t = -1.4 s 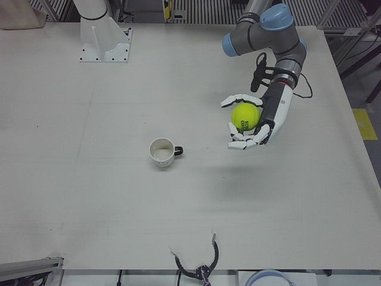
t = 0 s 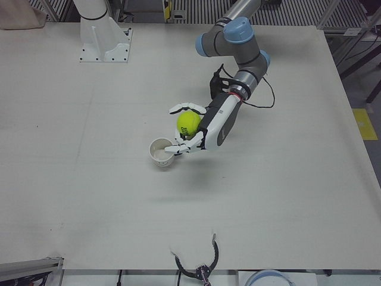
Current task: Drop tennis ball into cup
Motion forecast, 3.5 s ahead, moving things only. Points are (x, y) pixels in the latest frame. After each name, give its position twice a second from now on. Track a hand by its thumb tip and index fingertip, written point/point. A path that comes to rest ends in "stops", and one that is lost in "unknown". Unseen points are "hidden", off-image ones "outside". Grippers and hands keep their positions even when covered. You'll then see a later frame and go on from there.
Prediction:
yellow tennis ball: (189, 123) (175, 130) (161, 136) (147, 143) (157, 149) (163, 153) stops
white robot hand: (170, 112)/(165, 150) (157, 118)/(151, 155) (145, 125)/(137, 161) (132, 131)/(123, 166) (144, 132)/(137, 171) (145, 127)/(137, 167) (186, 120)/(185, 178) (235, 122)/(255, 190)

